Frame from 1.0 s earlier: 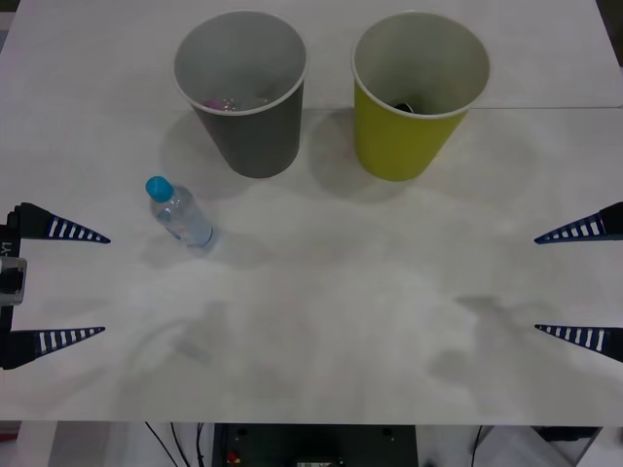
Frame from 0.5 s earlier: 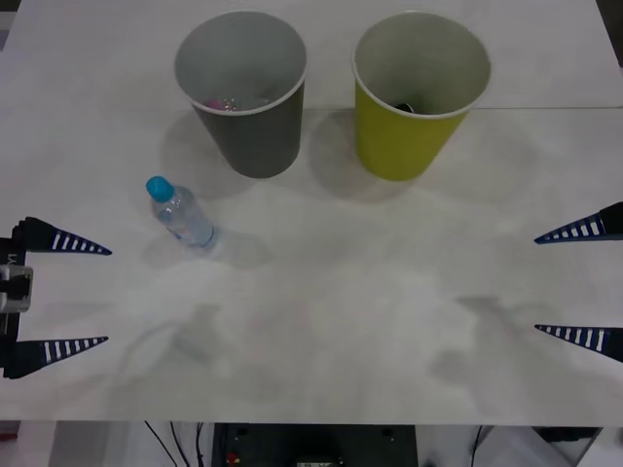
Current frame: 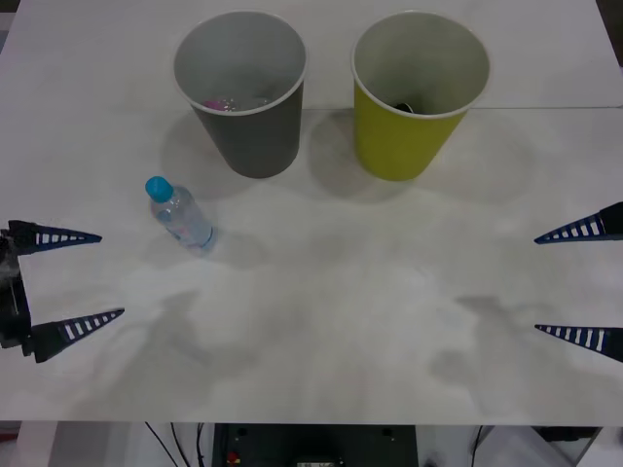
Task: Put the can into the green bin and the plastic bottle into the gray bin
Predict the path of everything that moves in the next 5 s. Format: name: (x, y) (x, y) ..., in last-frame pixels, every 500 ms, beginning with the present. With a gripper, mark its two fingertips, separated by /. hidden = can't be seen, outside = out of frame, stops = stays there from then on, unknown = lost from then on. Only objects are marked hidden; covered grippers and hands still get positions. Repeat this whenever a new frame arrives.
clear plastic bottle with blue cap: (181, 215) (181, 215) (181, 215) (181, 215) (180, 214) (178, 212) (175, 208) (168, 203) (154, 182) (129, 155) (141, 101)
robot's left gripper: (117, 313)/(98, 246) (131, 284)/(100, 233) (149, 269)/(115, 223) (181, 256)/(145, 213) (200, 243)/(163, 204) (206, 227)/(181, 201) (195, 215)/(192, 212) (188, 209)/(184, 206) (172, 195)/(169, 191) (148, 178)/(144, 175) (144, 140)/(140, 136)

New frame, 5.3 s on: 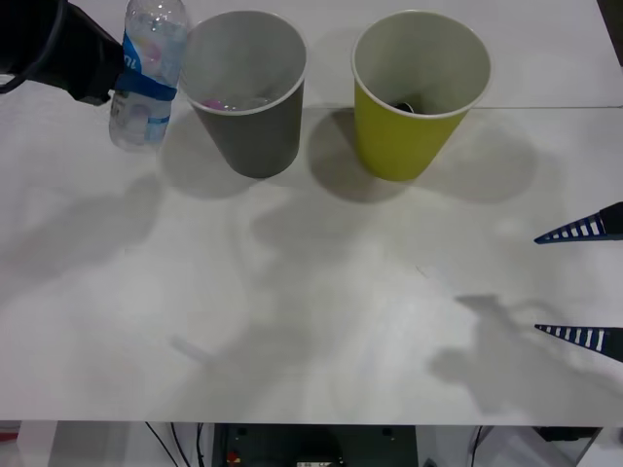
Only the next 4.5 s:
clear plastic bottle with blue cap: (150, 64) (176, 40) (202, 15) (225, 33) (247, 57) stops
robot's left gripper: (156, 97)/(152, 93) (194, 28)/(189, 26) (213, 14)/(208, 12) (233, 18)/(201, 5) (212, 51)/(169, 20) (156, 91)/(120, 54) (108, 166)/(80, 109) (81, 236)/(68, 165) (80, 295)/(79, 220) (80, 327)/(87, 249)

